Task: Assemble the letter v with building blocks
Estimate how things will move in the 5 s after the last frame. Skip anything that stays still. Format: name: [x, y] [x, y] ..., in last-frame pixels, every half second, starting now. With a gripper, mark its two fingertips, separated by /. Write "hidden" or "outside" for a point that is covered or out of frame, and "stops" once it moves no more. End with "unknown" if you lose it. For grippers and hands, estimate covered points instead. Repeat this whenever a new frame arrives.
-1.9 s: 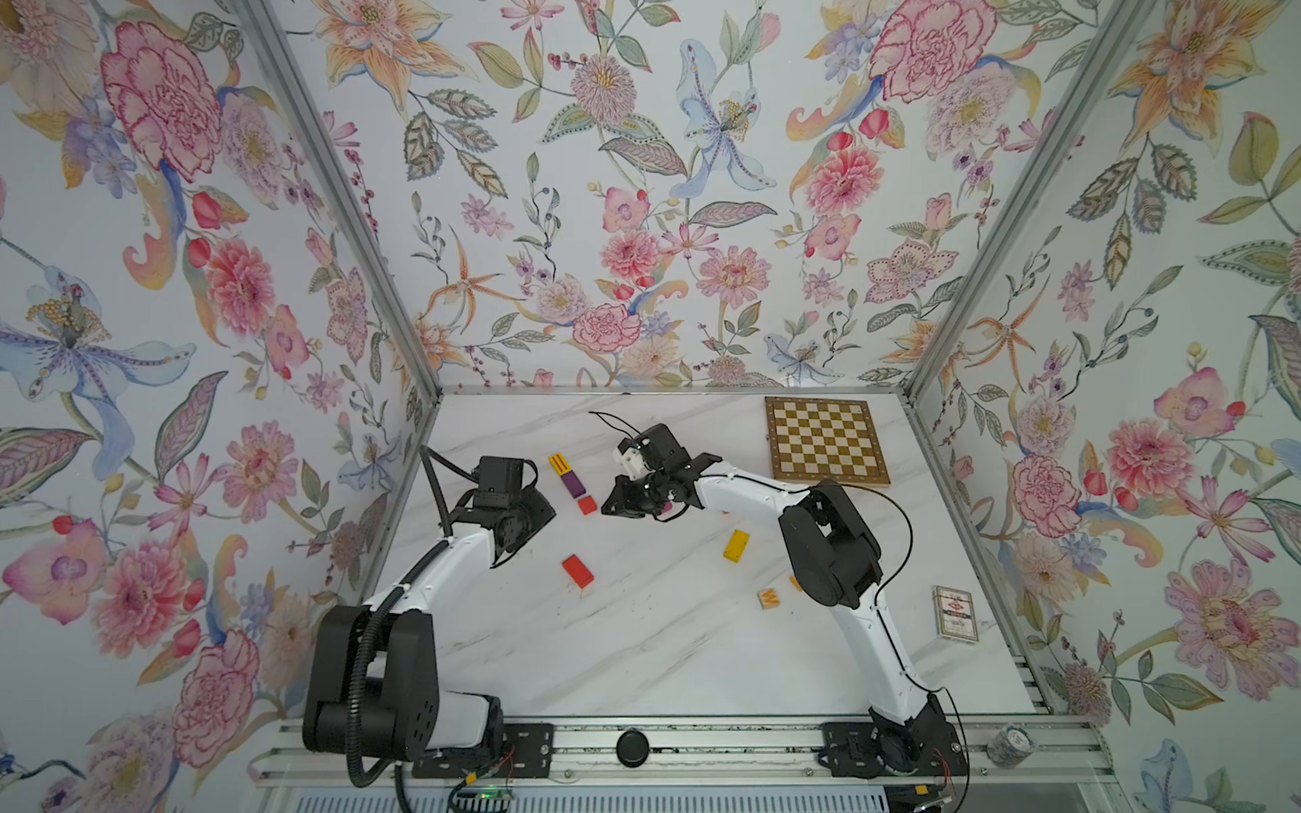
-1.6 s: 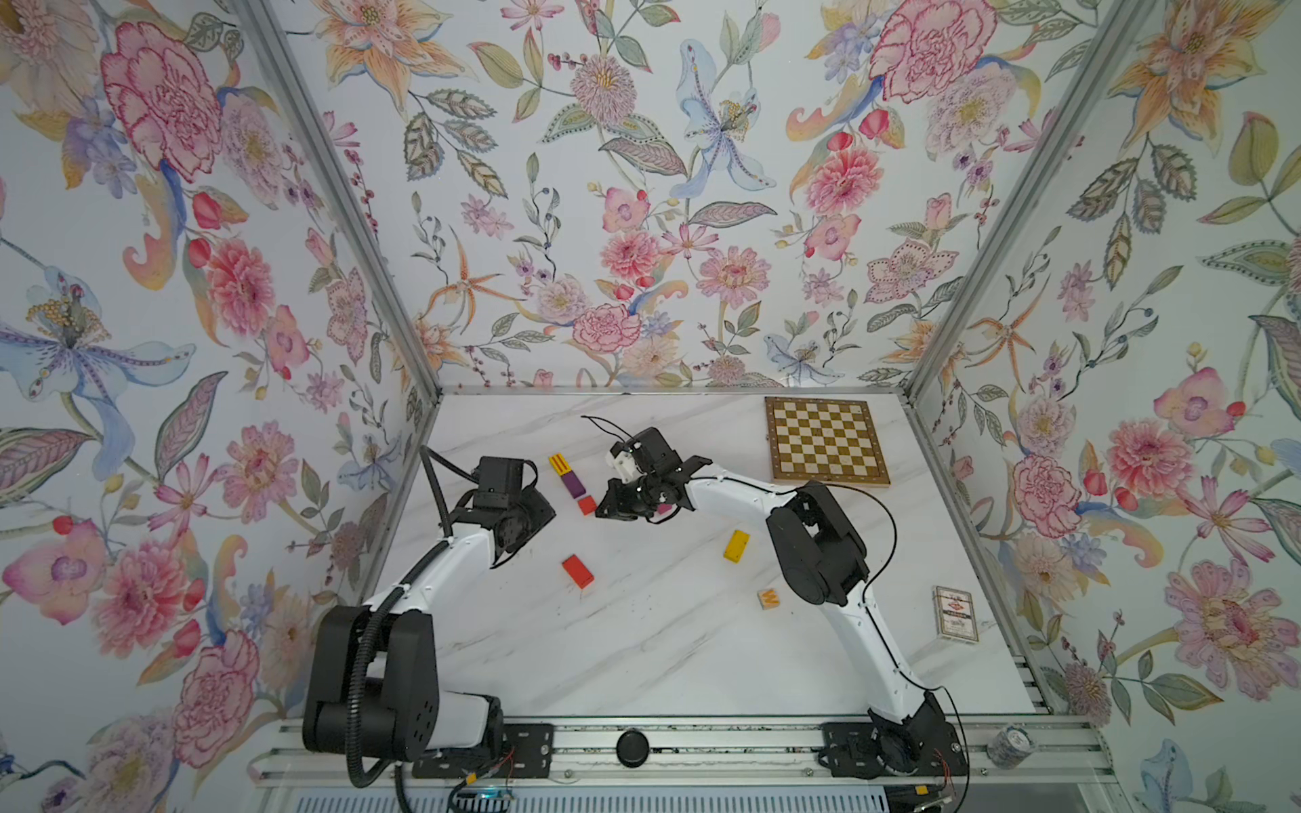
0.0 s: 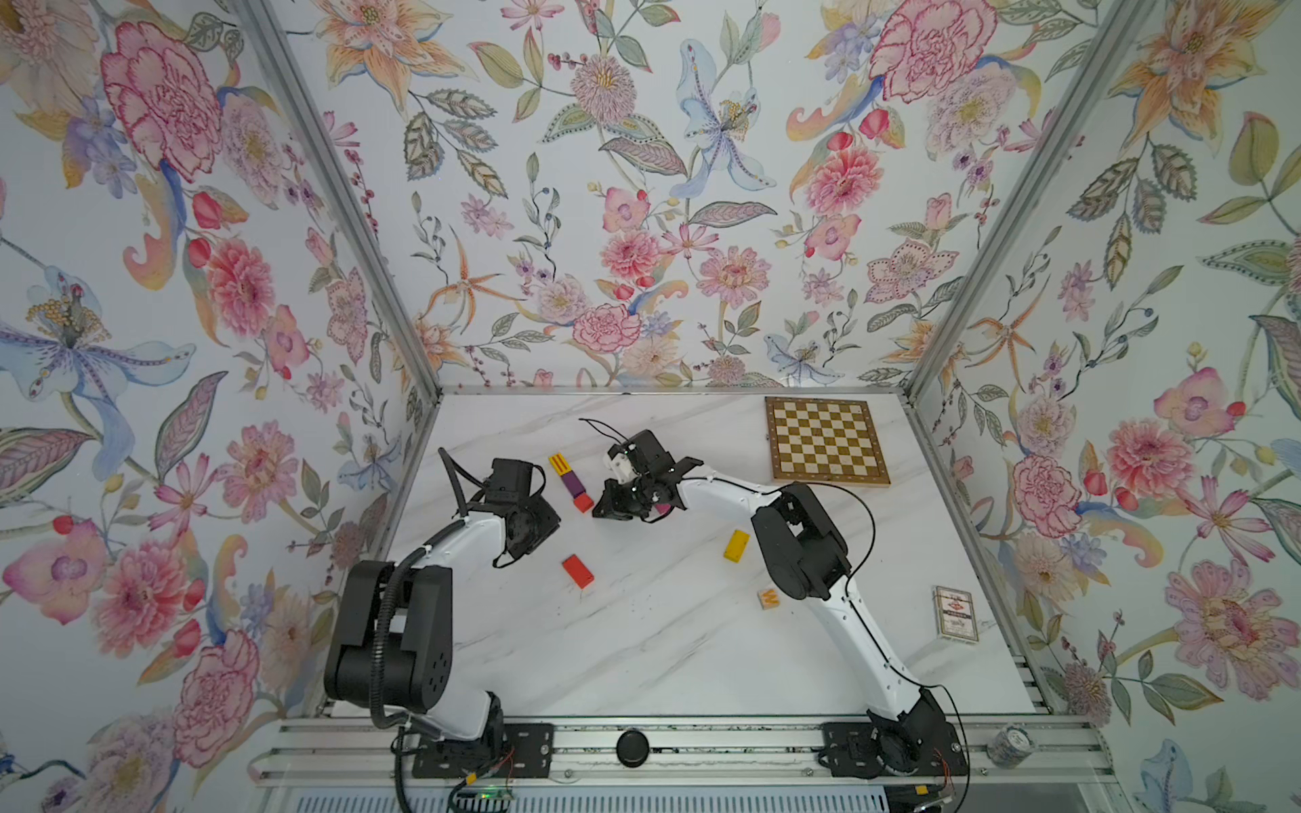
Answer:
robot's left gripper: [540, 533]/[552, 522] [553, 526]/[568, 514] [559, 521]/[575, 508] [560, 518]/[576, 505] [562, 515]/[575, 504] [564, 511]/[576, 502] [564, 511]/[576, 502] [560, 507]/[573, 497] stops

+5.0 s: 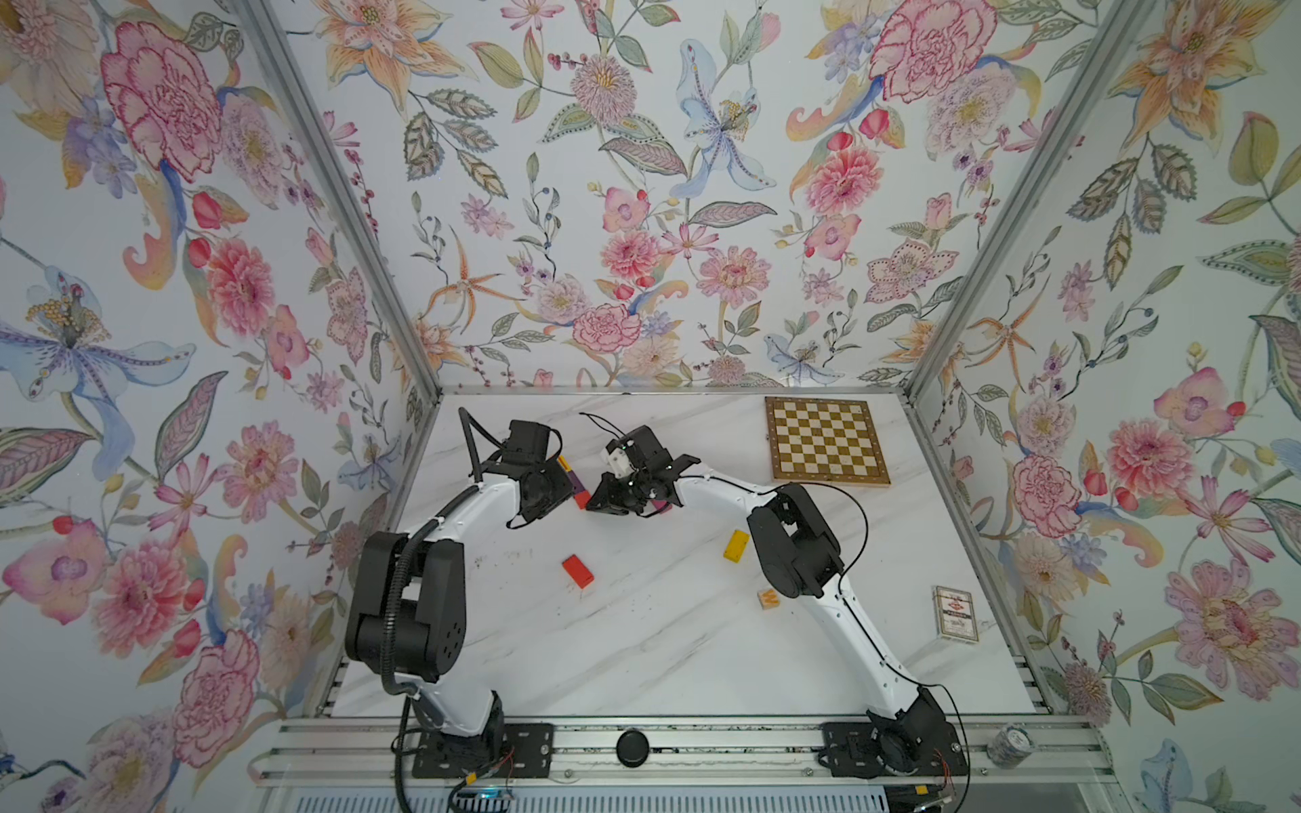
robot's left gripper: [553, 500]/[568, 489] [544, 505]/[564, 491] [540, 537]/[560, 524] [541, 537]/[559, 525] [540, 541]/[559, 529] [540, 543]/[558, 531] [540, 544]/[559, 531] [540, 544]/[559, 532] [540, 544]/[559, 532] [541, 541]/[563, 528] [558, 557]/[586, 544]
robot's right gripper: [586, 506]/[590, 508] [598, 521]/[605, 523] [595, 506]/[606, 509] [591, 487]/[601, 492] [585, 487]/[595, 492] [583, 490]/[591, 494] [583, 491]/[590, 494] [584, 492]/[589, 495] [581, 489]/[590, 494] [593, 494]/[606, 500] [614, 478]/[627, 483]

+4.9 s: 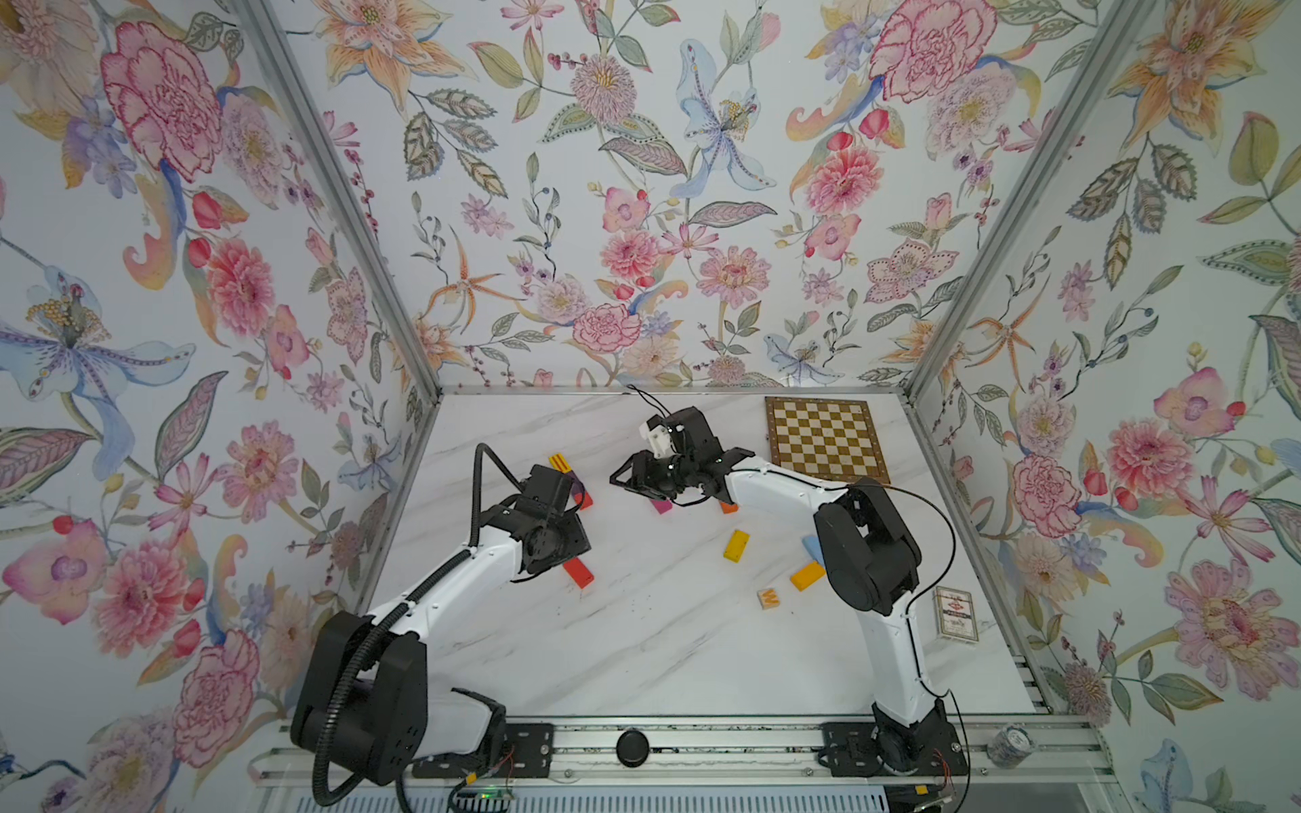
long red block: [577, 571] [577, 571] [577, 571] [575, 573] hidden hidden [608, 477] stops
robot's left gripper: [555, 554]/[583, 541] [565, 577]/[596, 566] [566, 584]/[594, 574] [568, 581]/[582, 577] [586, 522]/[601, 520] [609, 468]/[622, 471] [607, 476]/[618, 481] [604, 482]/[614, 488] [601, 486]/[611, 492] [596, 480]/[615, 492] [589, 420]/[617, 429]
robot's right gripper: [611, 479]/[625, 485] [627, 493]/[641, 498] [626, 490]/[639, 495] [626, 489]/[639, 494] [634, 483]/[645, 489] [660, 464]/[670, 471] [667, 471]/[678, 477] [667, 471]/[678, 477] [667, 471]/[678, 477] [667, 471]/[678, 477] [673, 453]/[686, 460]

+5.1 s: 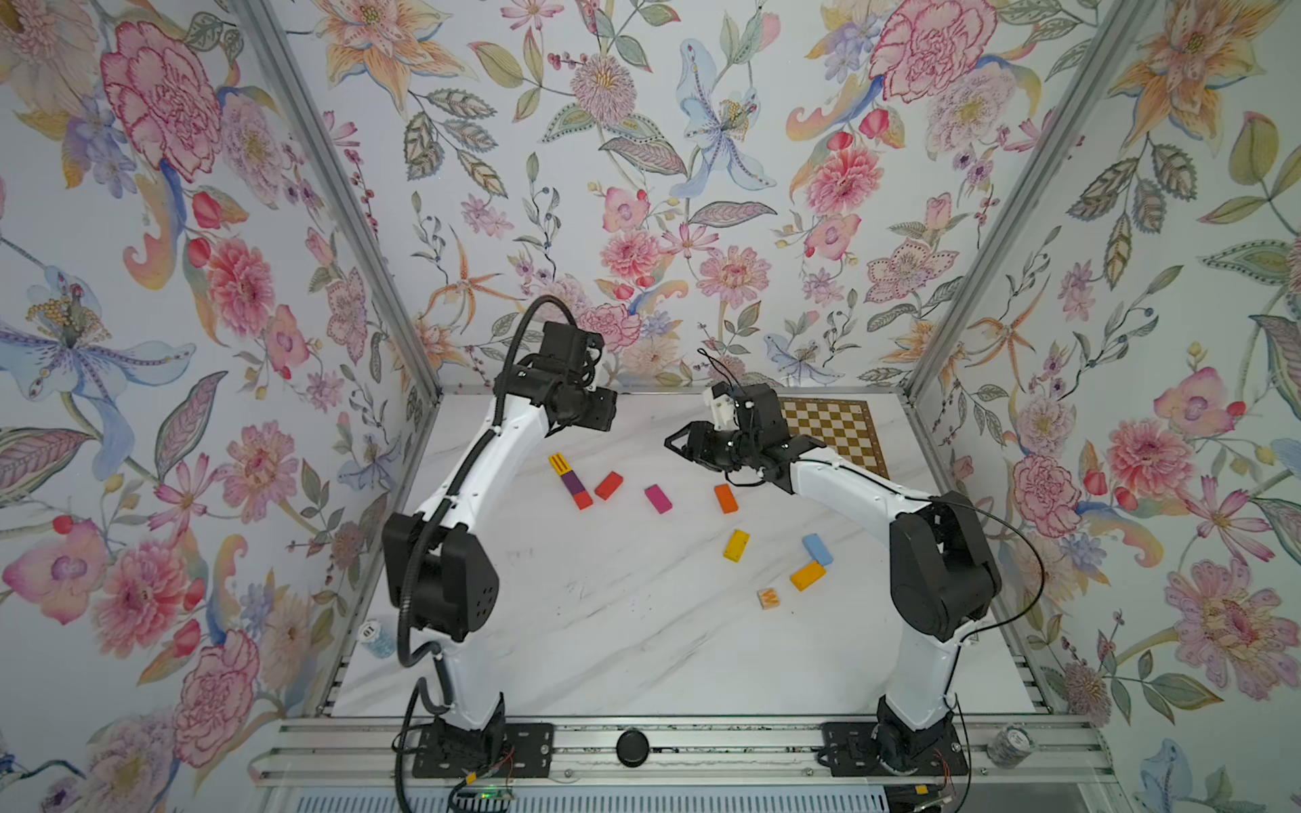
robot's left gripper: [583, 408]/[612, 413] [553, 471]/[579, 462] [538, 486]/[562, 476] [539, 488]/[563, 477] [539, 489]/[563, 478] stops
robot's right gripper: [666, 443]/[681, 450] [631, 454]/[648, 457] [611, 463]/[628, 467] [605, 466]/[622, 470] [601, 471]/[616, 474] stops

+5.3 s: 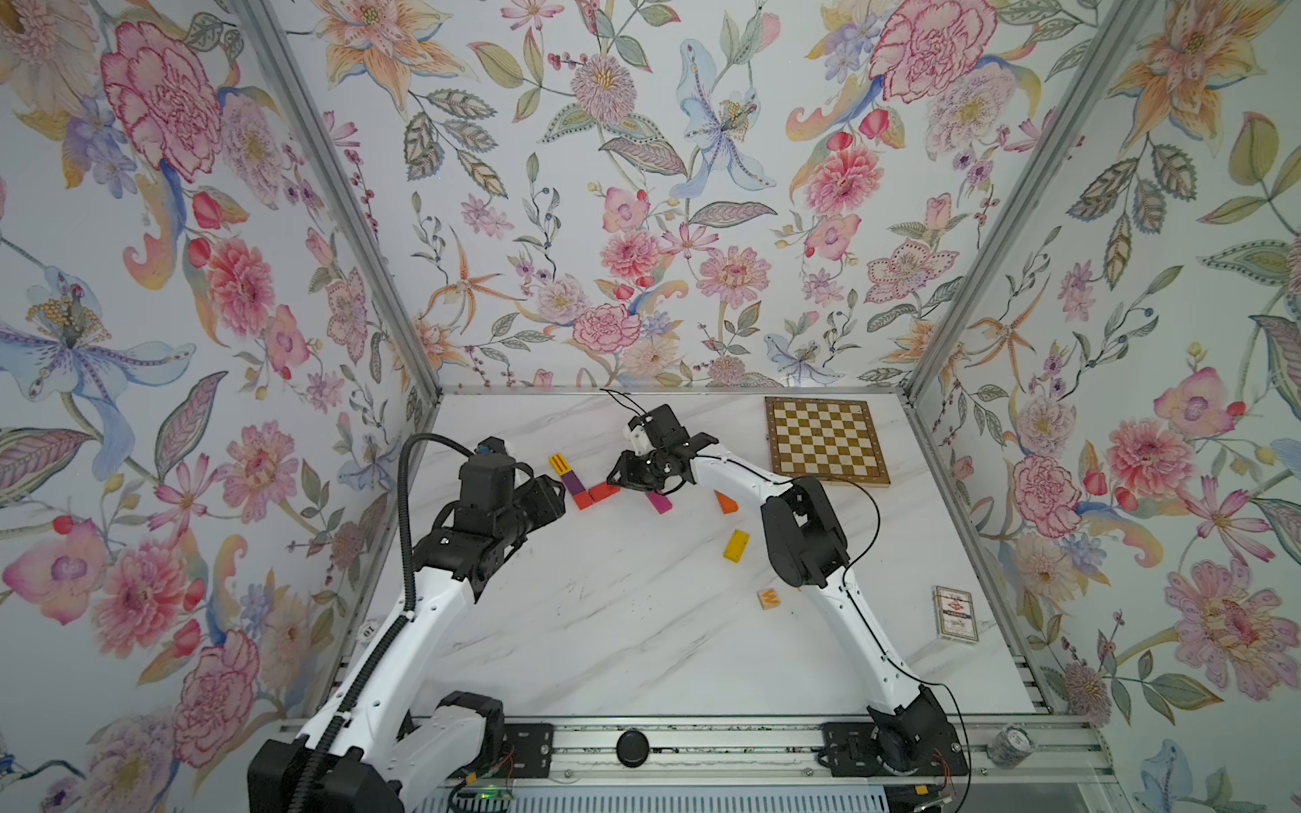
robot's right gripper: [607, 481]/[616, 483] [608, 481]/[616, 483] [606, 480]/[615, 482] [606, 480]/[614, 482] [604, 479]/[615, 482] [602, 475]/[615, 478] [603, 476]/[614, 479] [604, 477]/[613, 479] [604, 477]/[612, 479] [600, 473]/[614, 477] [625, 434]/[639, 440]

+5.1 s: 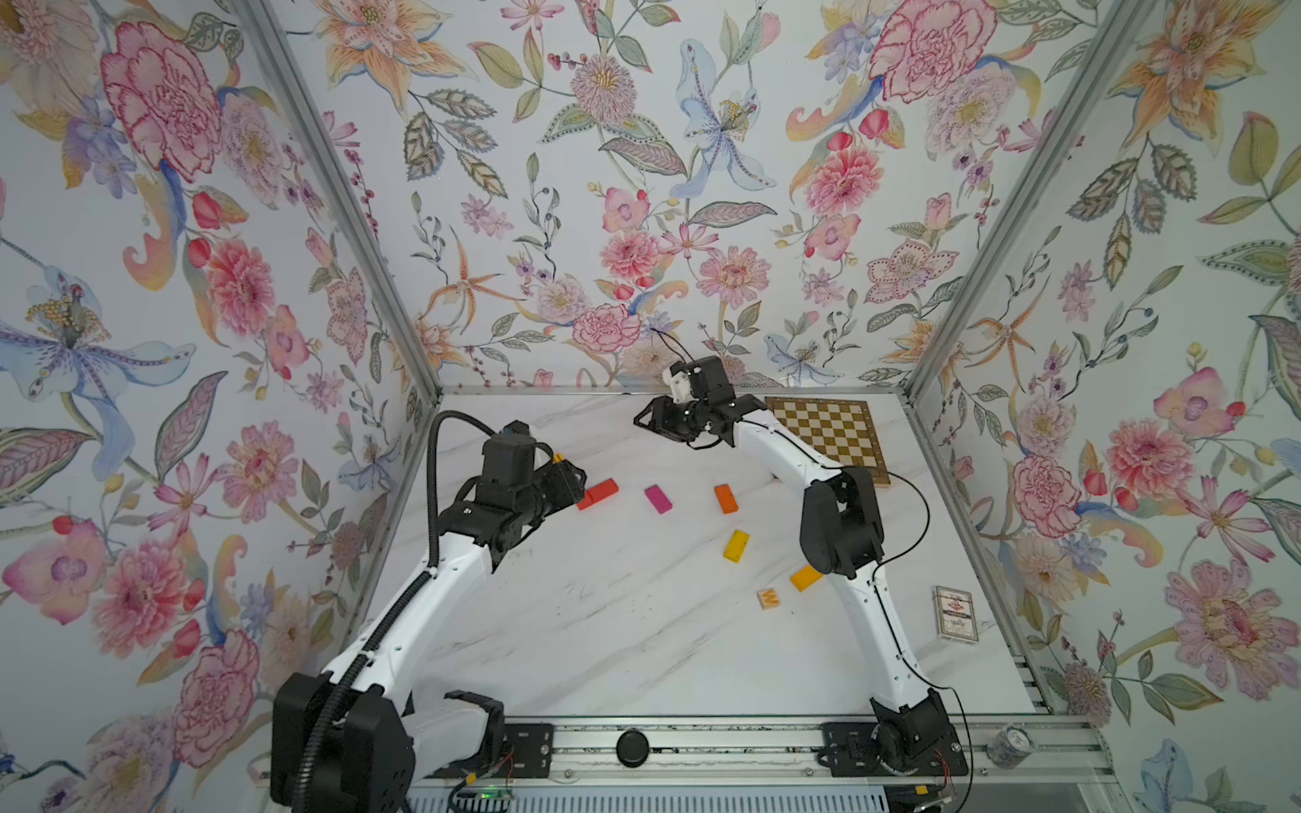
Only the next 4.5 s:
magenta block: [659, 498] [659, 498] [659, 498] [659, 498] [659, 498] [660, 497] [662, 475] [647, 467] [635, 472] [634, 472]
robot's left gripper: [563, 486]/[586, 475] [615, 483]/[640, 475] [637, 496]/[664, 489] [647, 499]/[675, 493] [644, 504]/[670, 502] [655, 499]/[669, 499] [664, 470]/[676, 474] [637, 464]/[647, 470] [633, 468]/[641, 475] [629, 471]/[638, 479]
robot's right gripper: [635, 419]/[650, 425] [697, 422]/[715, 426] [737, 468]/[755, 473] [756, 484]/[774, 490] [759, 487]/[777, 493] [758, 489]/[775, 496] [751, 489]/[767, 496] [741, 494]/[756, 501] [731, 499]/[746, 505] [725, 494]/[740, 501]

